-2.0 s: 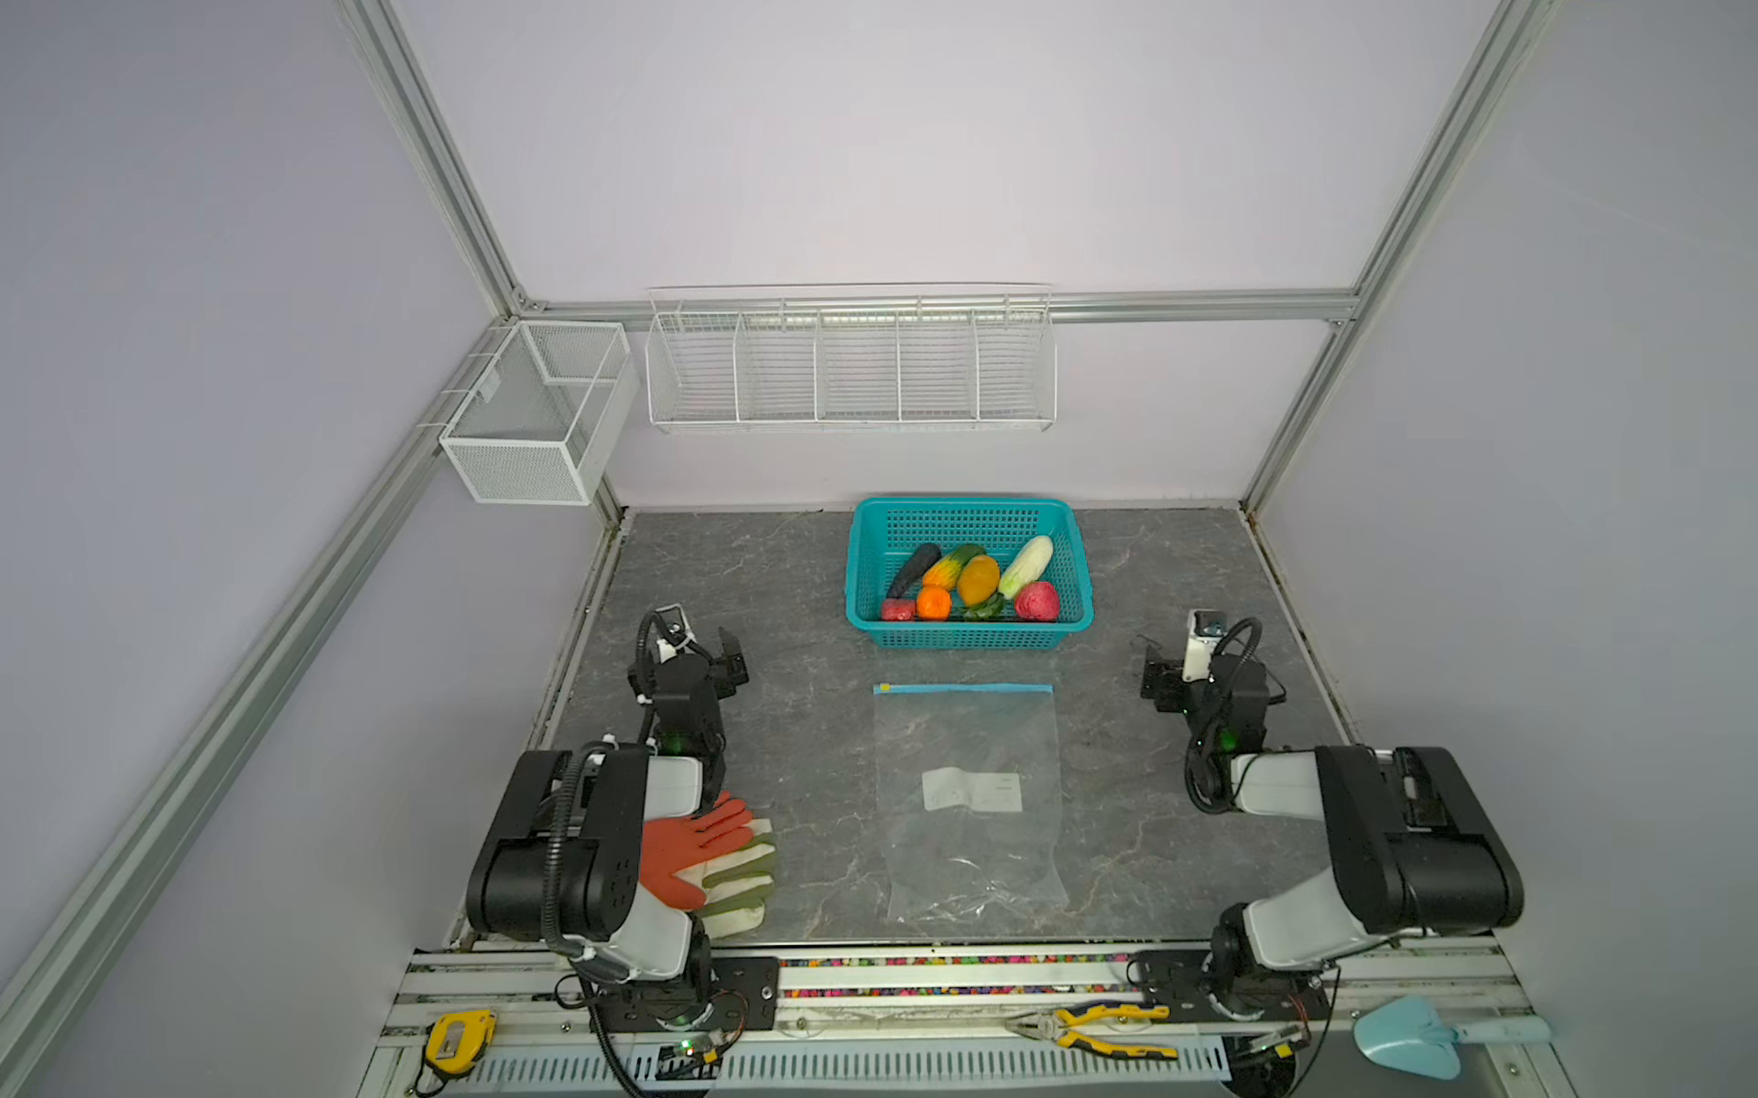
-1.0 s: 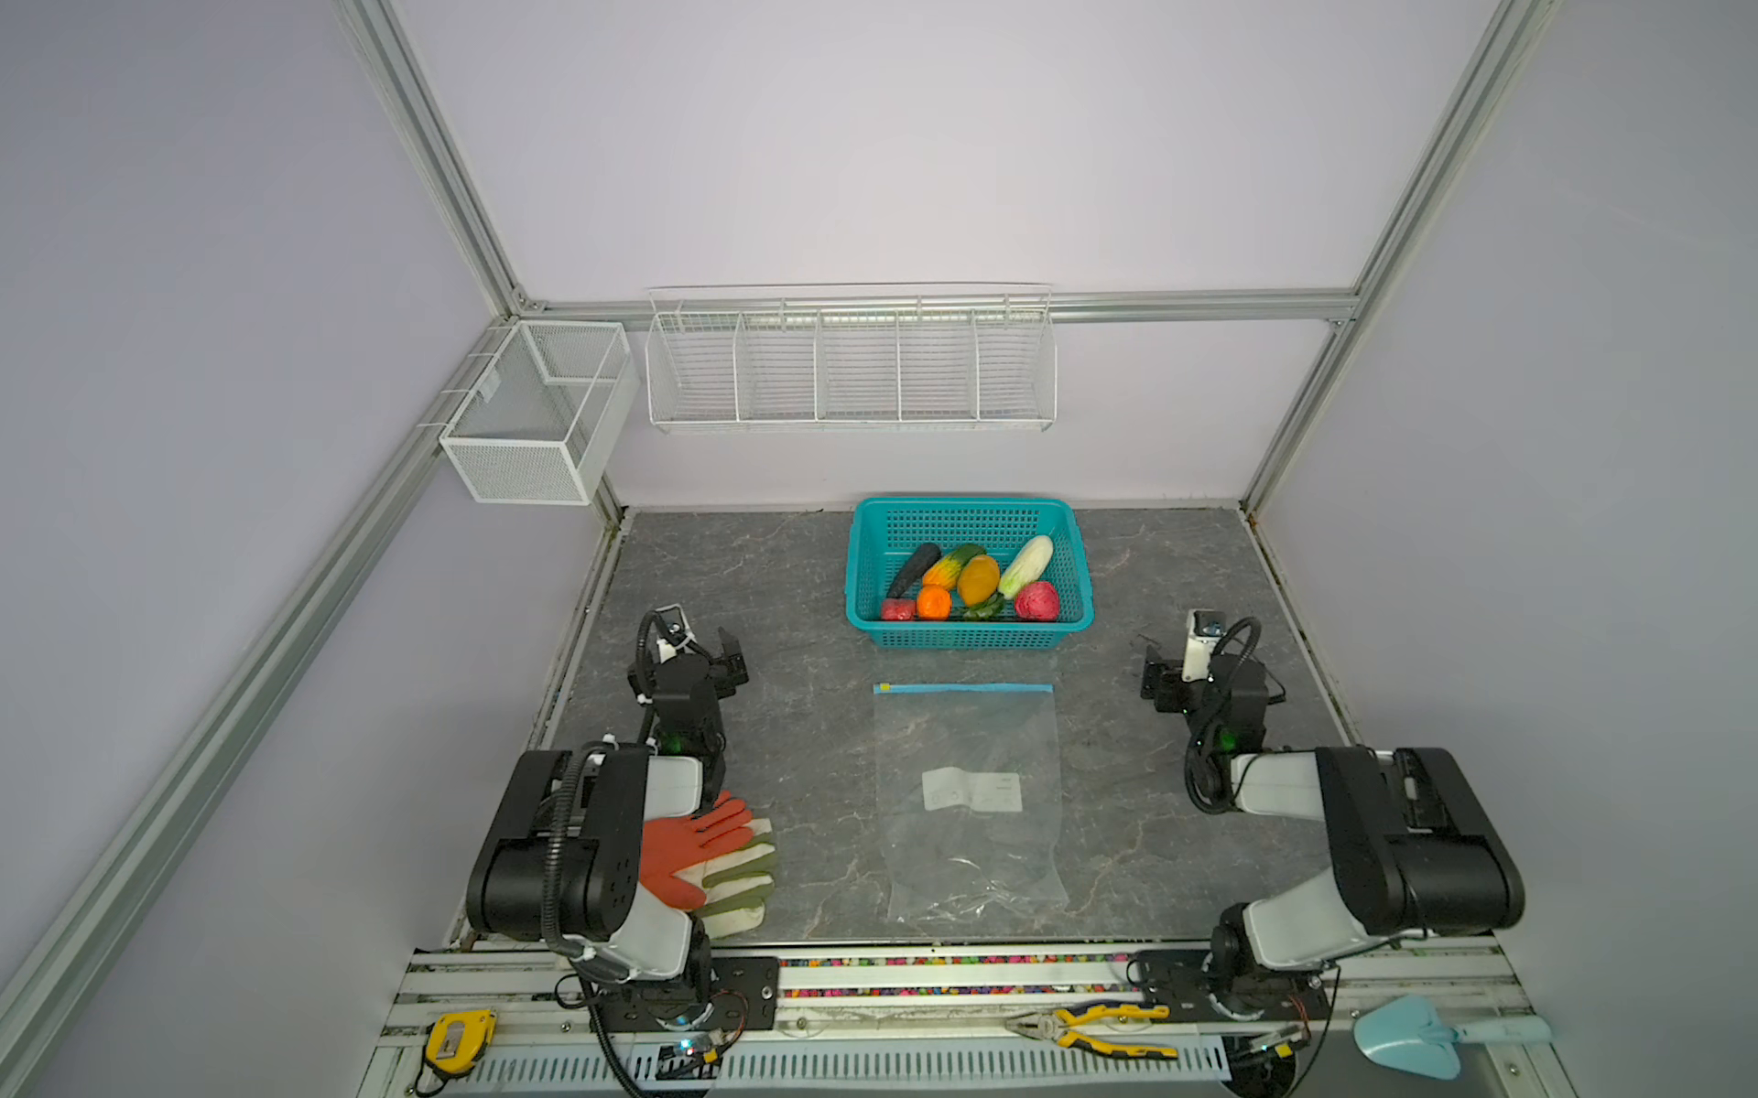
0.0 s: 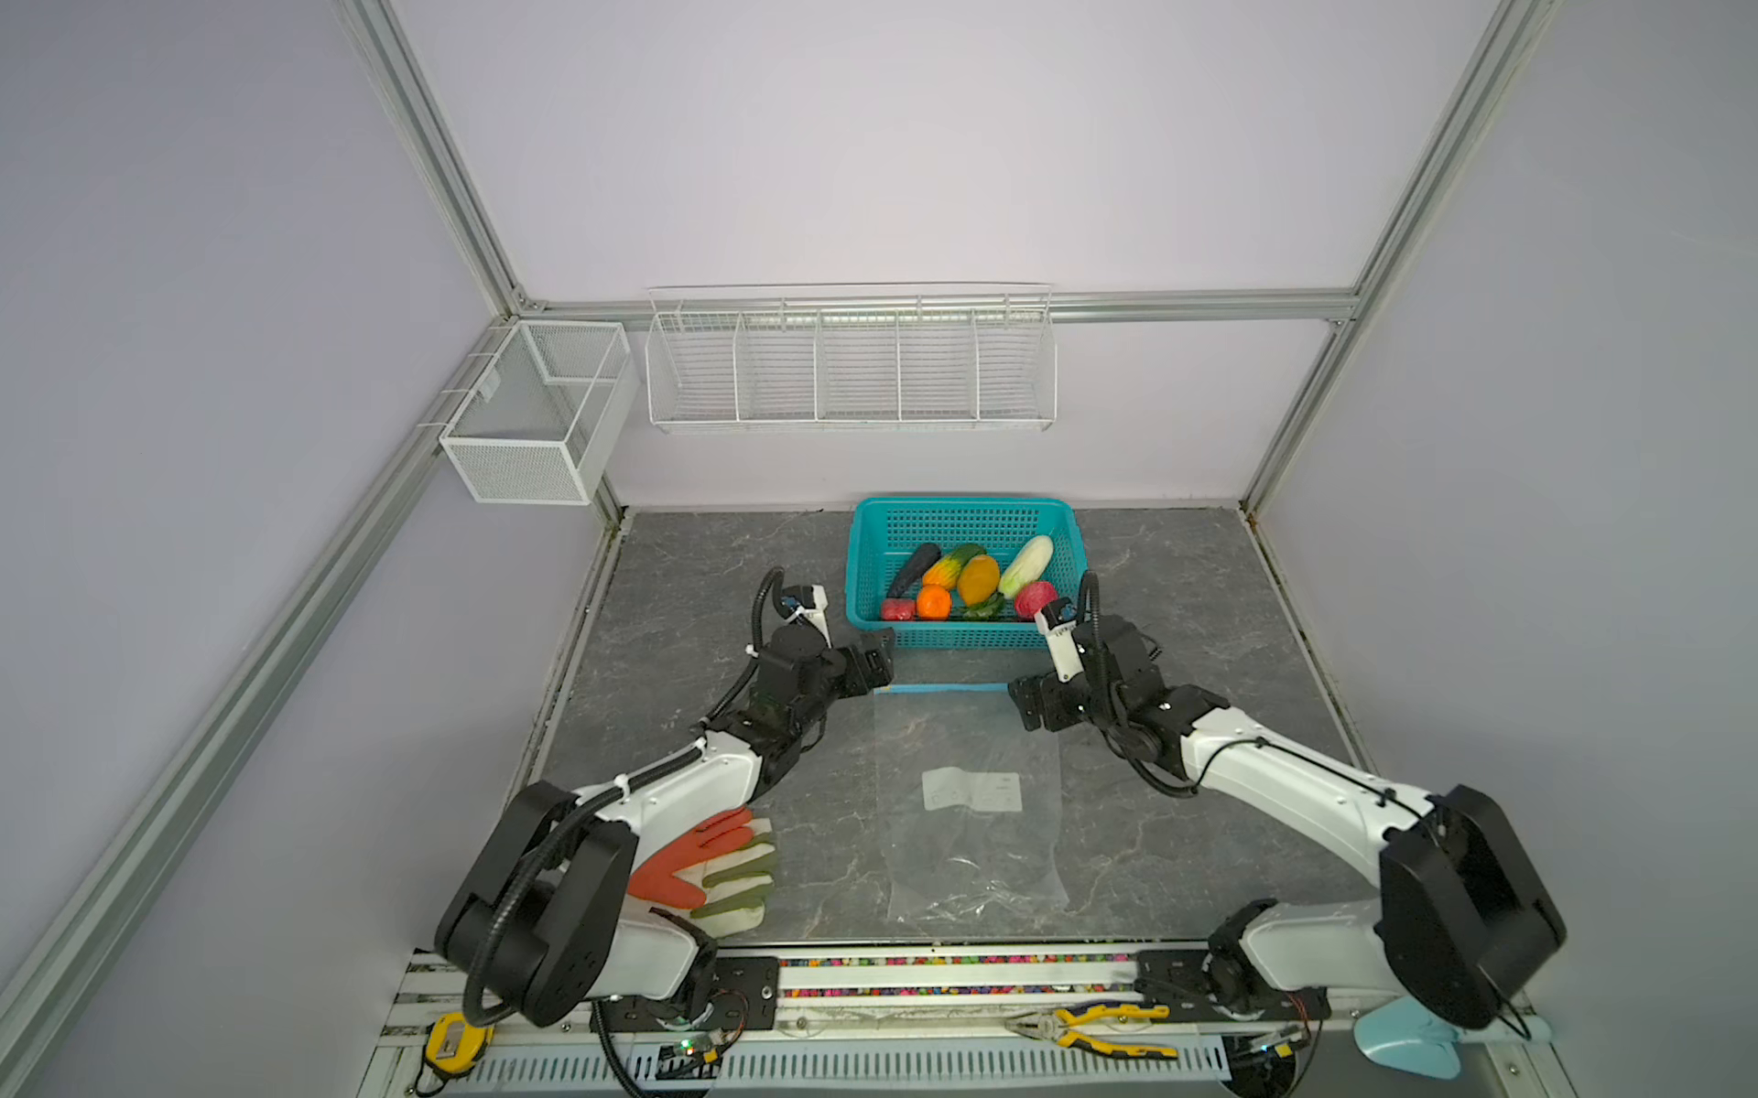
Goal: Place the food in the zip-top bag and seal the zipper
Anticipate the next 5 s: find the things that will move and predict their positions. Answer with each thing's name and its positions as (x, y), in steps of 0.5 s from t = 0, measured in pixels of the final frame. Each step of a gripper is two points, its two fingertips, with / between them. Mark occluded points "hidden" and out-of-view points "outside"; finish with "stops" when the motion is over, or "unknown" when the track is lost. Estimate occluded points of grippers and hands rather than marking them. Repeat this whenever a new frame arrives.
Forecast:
clear zip-top bag: (970, 799) (970, 799) (970, 799) (970, 799) (965, 803) (938, 802) (893, 790) (883, 788) (883, 785) (890, 755) (889, 736)
robot's left gripper: (833, 645)/(888, 634) (879, 621)/(926, 608) (861, 622)/(909, 607) (830, 695)/(884, 680) (812, 756)/(867, 736) (800, 768)/(854, 748) (779, 808)/(838, 780) (780, 878)/(838, 837) (798, 902)/(854, 858) (809, 850)/(861, 811) (796, 795)/(847, 762)
robot's right gripper: (1010, 688)/(1066, 670) (985, 651)/(1039, 634) (1006, 663)/(1060, 650) (1044, 781)/(1102, 775) (1017, 889)/(1072, 873) (933, 896)/(984, 868) (900, 884)/(947, 853) (938, 805)/(989, 791) (939, 751)/(993, 755) (936, 747)/(967, 751) (943, 794)/(968, 795)

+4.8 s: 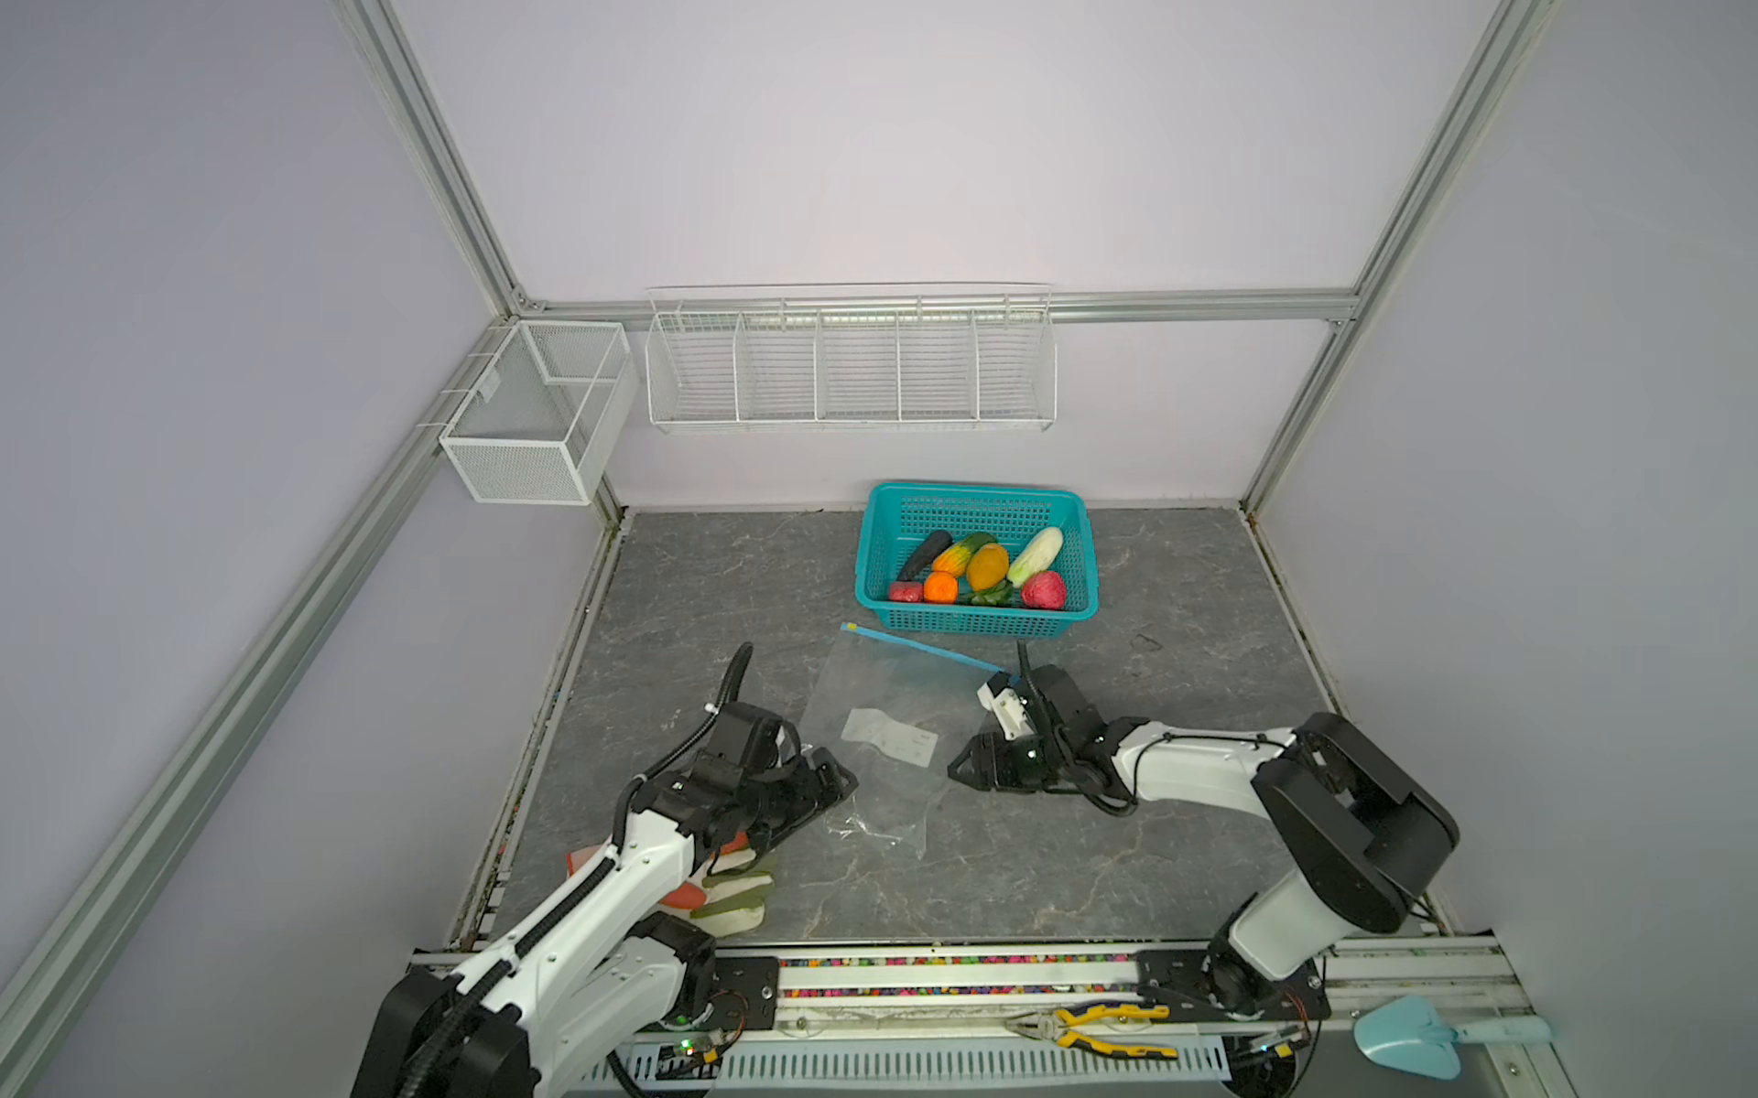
robot's left gripper: (801, 822)/(852, 785) (788, 777)/(833, 750) (806, 757)/(807, 757) (845, 784)/(845, 784) (821, 750)/(833, 749) (779, 711)/(820, 707) (856, 716)/(905, 716) (914, 745)/(942, 745) (890, 771)/(909, 770) (897, 770)/(911, 769) (908, 764)/(919, 763)
robot's right gripper: (948, 773)/(974, 776) (946, 801)/(975, 800) (987, 759)/(1023, 761) (1024, 729)/(1064, 735) (1013, 738)/(1051, 745) (981, 772)/(1014, 776) (991, 758)/(1025, 764) (1008, 742)/(1036, 751) (1000, 750)/(1023, 757) (984, 764)/(1002, 770) (973, 767)/(985, 771)

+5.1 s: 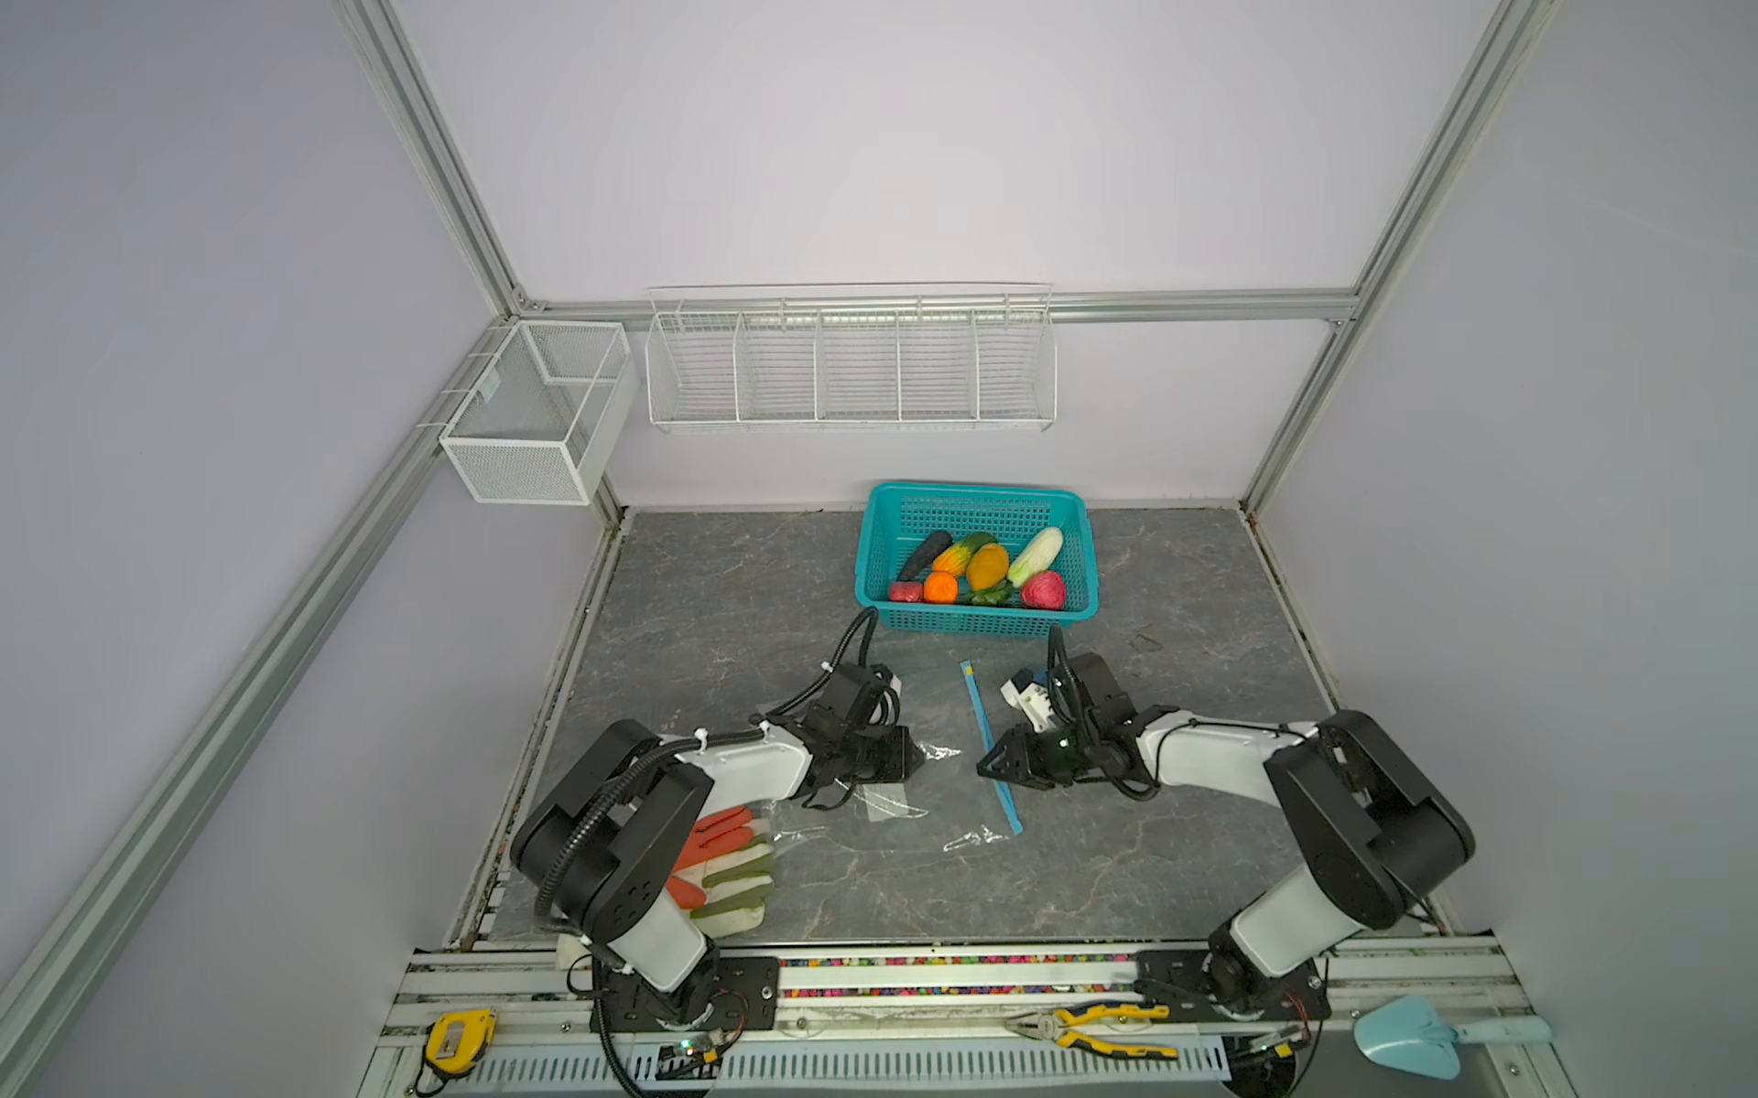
clear zip-top bag: (890, 771) (889, 771) (882, 767) (868, 758) (862, 750) (862, 752) (854, 749) (854, 742) (849, 733) (833, 717) (821, 705)
robot's left gripper: (908, 764)/(919, 763) (910, 764)/(921, 763) (898, 775)/(913, 773) (918, 706)/(947, 703) (919, 722)/(954, 721) (934, 727)/(943, 728) (923, 731)/(923, 731) (918, 720)/(919, 720) (902, 714)/(903, 714) (872, 664)/(873, 664) (853, 665)/(854, 665)
robot's right gripper: (977, 771)/(989, 774) (980, 775)/(987, 777) (980, 770)/(982, 770) (952, 765)/(953, 764) (940, 760)/(941, 758) (931, 760)/(933, 759) (942, 754)/(963, 731) (937, 724)/(970, 710) (926, 720)/(952, 713) (900, 709)/(923, 706) (882, 689)/(905, 686)

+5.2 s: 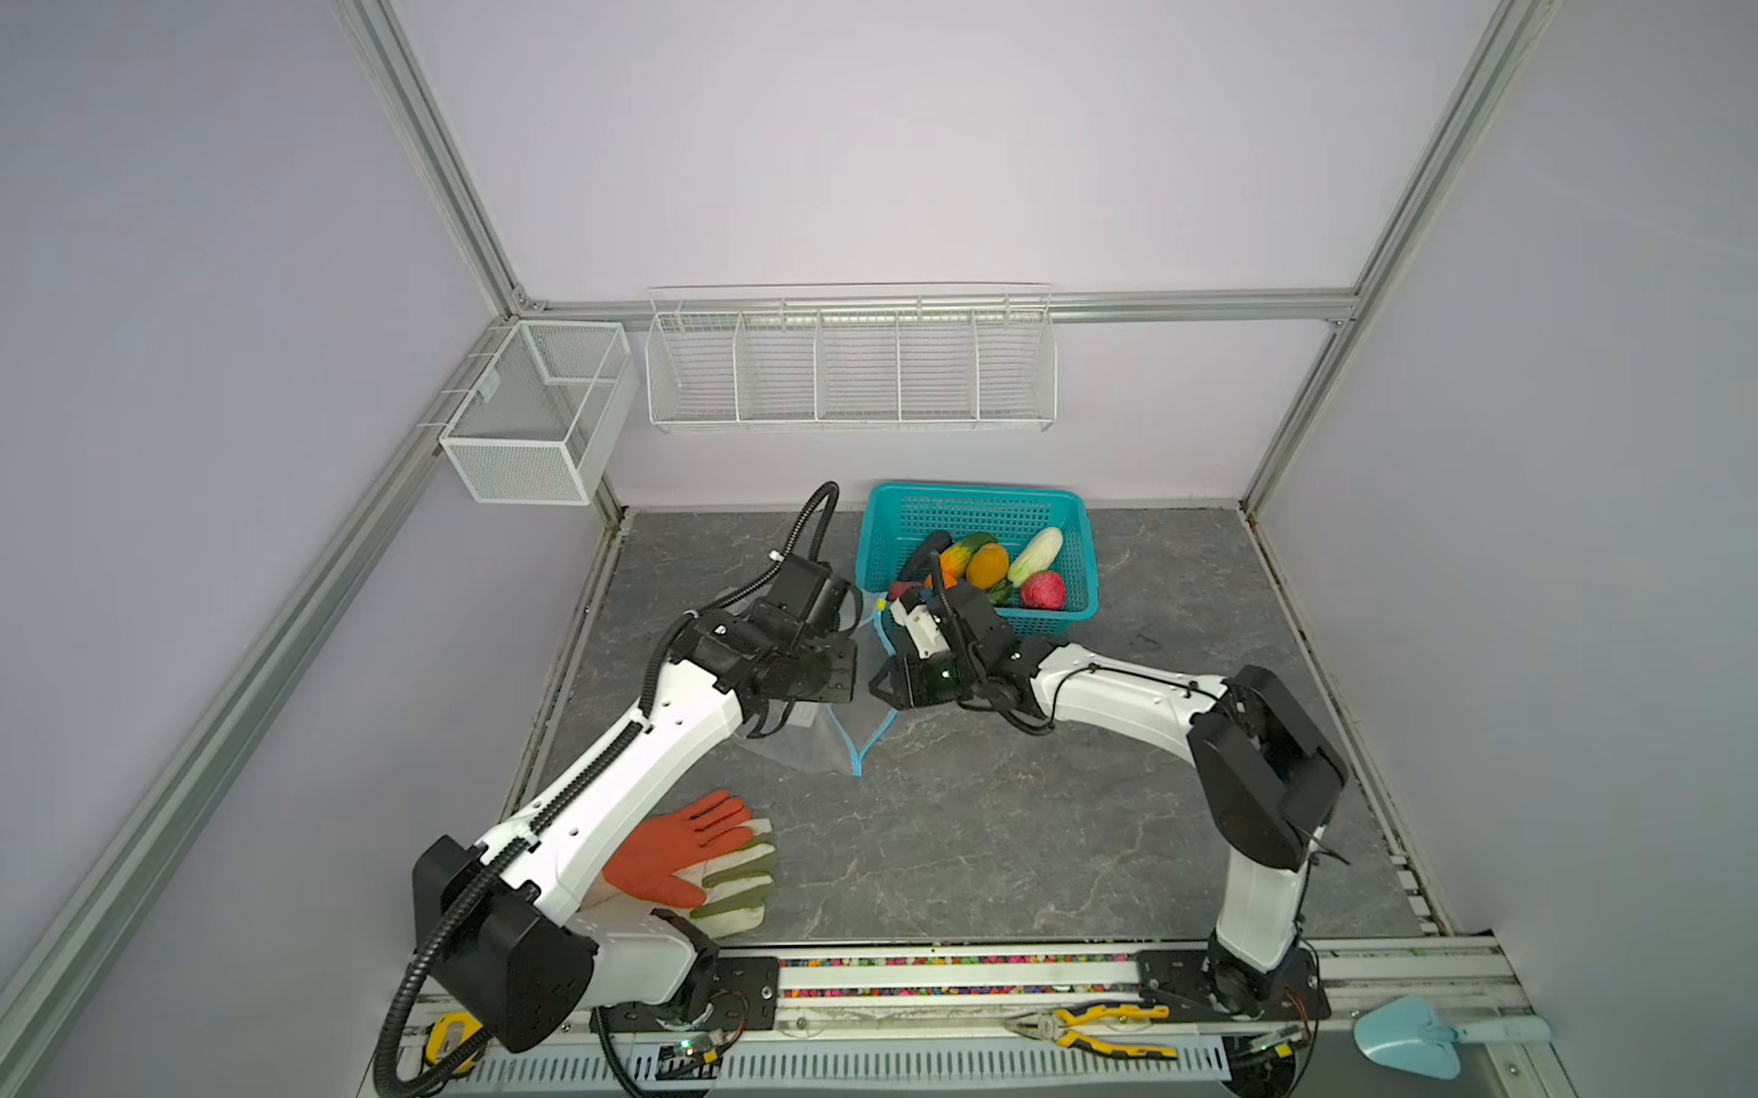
teal plastic basket: (975, 554) (975, 554) (975, 554) (975, 554) (976, 557) (988, 567) (1012, 581) (1031, 590) (1032, 591) (1027, 598) (1016, 607)
round orange fruit: (942, 587) (942, 587) (942, 587) (942, 587) (942, 589) (951, 598) (972, 615) (989, 626) (989, 631) (987, 643) (981, 659)
dark eggplant: (923, 557) (923, 557) (923, 557) (923, 557) (924, 557) (935, 565) (955, 581) (969, 591) (964, 596) hidden (945, 626)
small red fruit: (904, 593) (904, 593) (904, 593) (904, 593) (904, 594) (914, 603) (937, 620) (953, 632) (950, 634) hidden (953, 675)
orange-green mango: (956, 557) (956, 557) (956, 557) (956, 557) (957, 558) (967, 567) (989, 581) (1005, 590) hidden hidden hidden
yellow oval potato: (989, 565) (989, 565) (989, 565) (989, 565) (989, 567) (999, 575) (1022, 590) (1038, 601) hidden hidden (1019, 615)
long white vegetable: (1036, 554) (1036, 554) (1036, 554) (1036, 554) hidden (1045, 565) (1069, 578) (1088, 587) hidden (1077, 587) (1055, 587)
round pink-red fruit: (1044, 590) (1044, 590) hidden hidden hidden hidden (1078, 615) (1096, 626) (1096, 629) hidden (1085, 623)
green leafy vegetable: (992, 596) (992, 596) (992, 596) (992, 596) hidden (1001, 605) (1025, 620) (1044, 631) hidden hidden hidden
robot's right gripper: (870, 688)/(893, 685) (876, 693)/(905, 690) (903, 696)/(936, 689) (961, 598)/(998, 594) (986, 594)/(1023, 589) (1043, 609)/(1082, 607) (1087, 630)/(1127, 631) (1050, 618)/(1090, 615) (950, 630)/(985, 620) (929, 657)/(964, 644) (937, 681)/(973, 667)

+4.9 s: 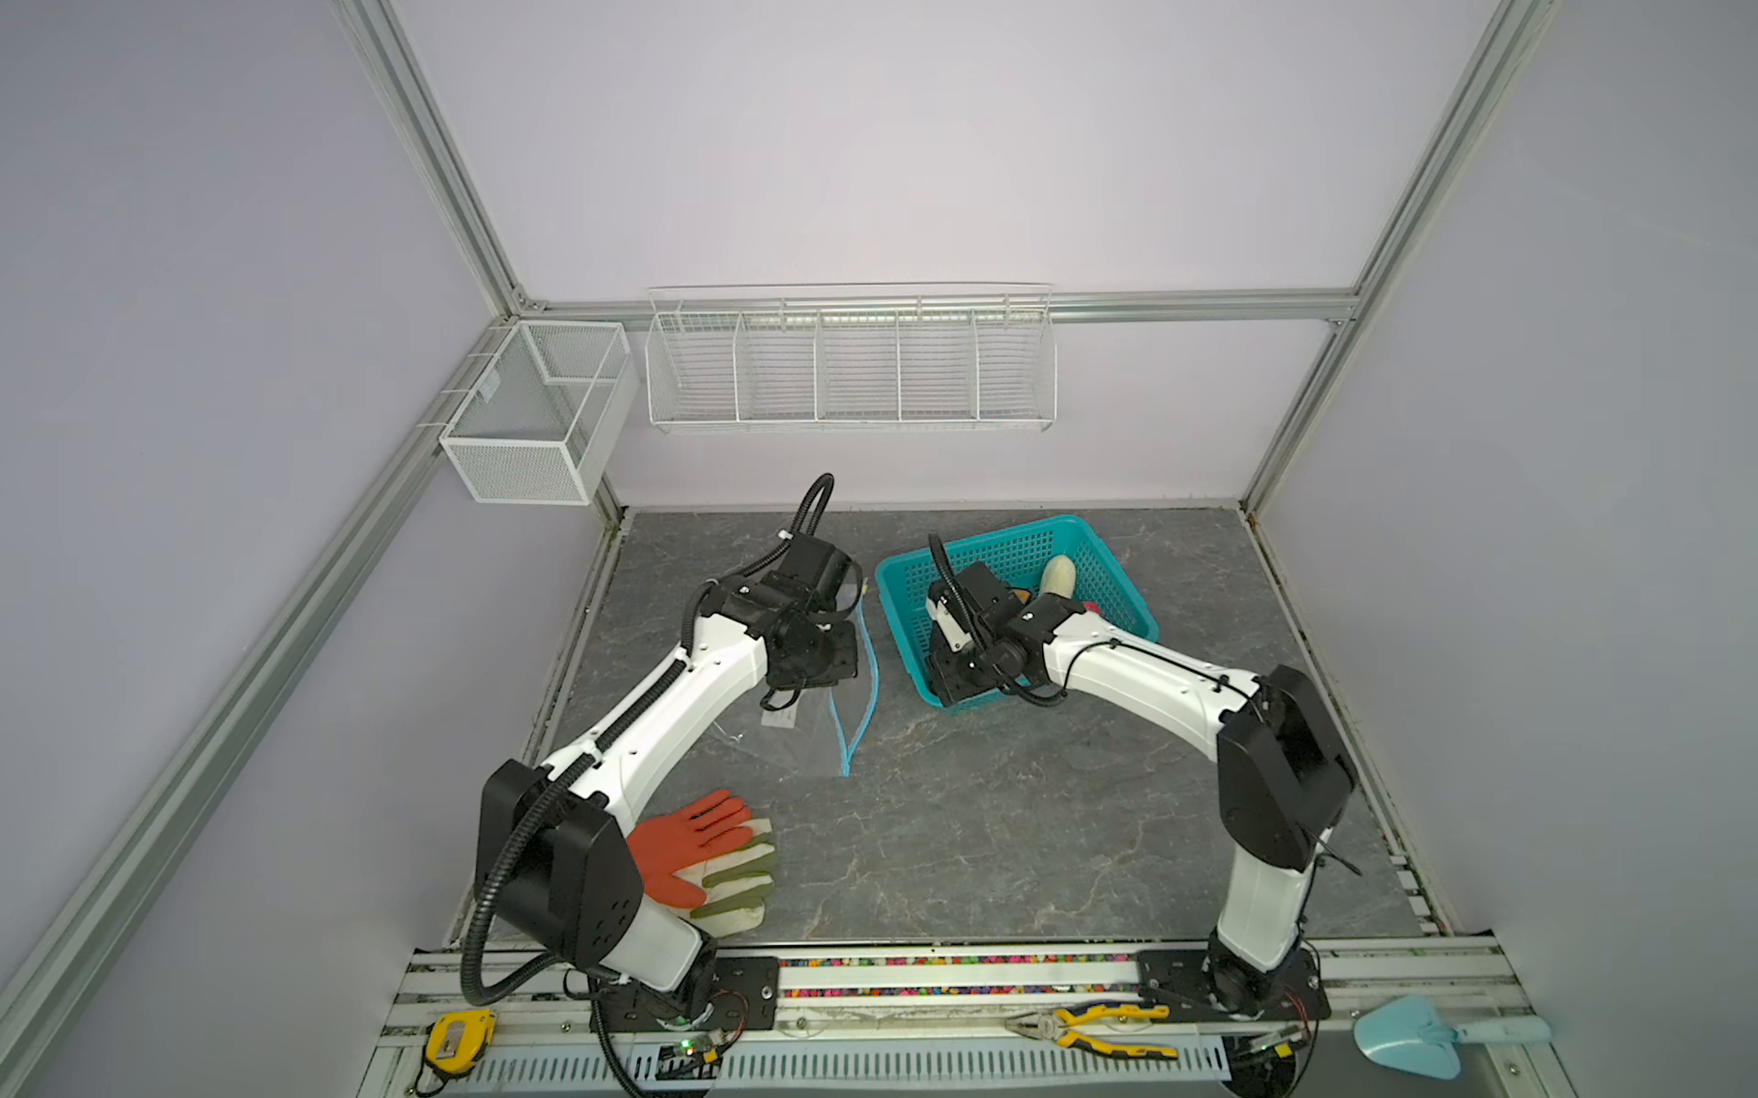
round orange fruit: (981, 659) (981, 659) (981, 659) (981, 659) (981, 659) (981, 659) (980, 657) (979, 655) (978, 653) (921, 664) (883, 672)
robot's right gripper: (932, 685)/(968, 671) (982, 637)/(1019, 629) (971, 657)/(1009, 647) (965, 658)/(1003, 649) (962, 665)/(996, 655) (962, 663)/(991, 655) (975, 644)/(1005, 638) (983, 639)/(1012, 633) (955, 659)/(984, 650) (895, 681)/(923, 670) (868, 684)/(896, 674)

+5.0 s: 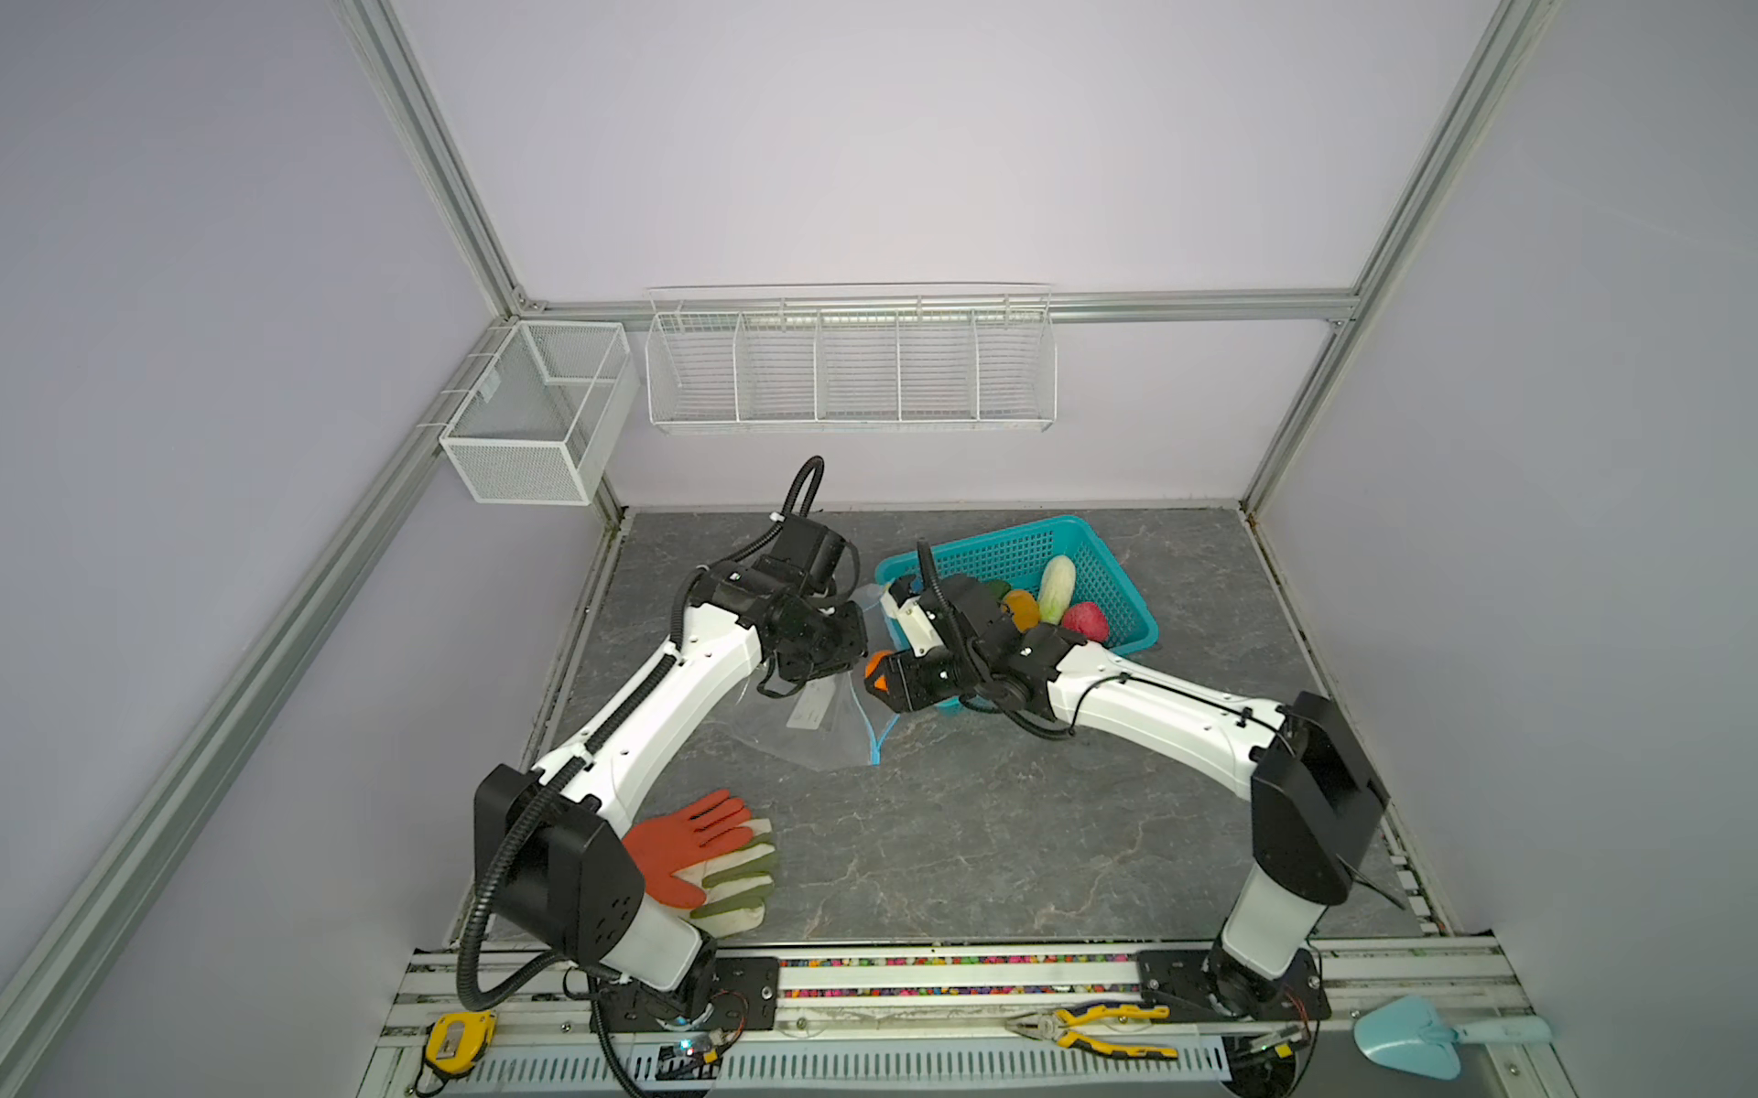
round orange fruit: (882, 673) (875, 679) (857, 700) stops
robot's right gripper: (868, 685)/(896, 675) (859, 682)/(894, 671) (858, 683)/(898, 670) (919, 654)/(959, 641) (987, 620)/(1027, 616) (999, 600)/(1038, 596) (991, 616)/(1032, 612) (990, 619)/(1026, 615) (995, 606)/(1029, 604) (999, 596)/(1032, 597) (982, 596)/(1012, 602)

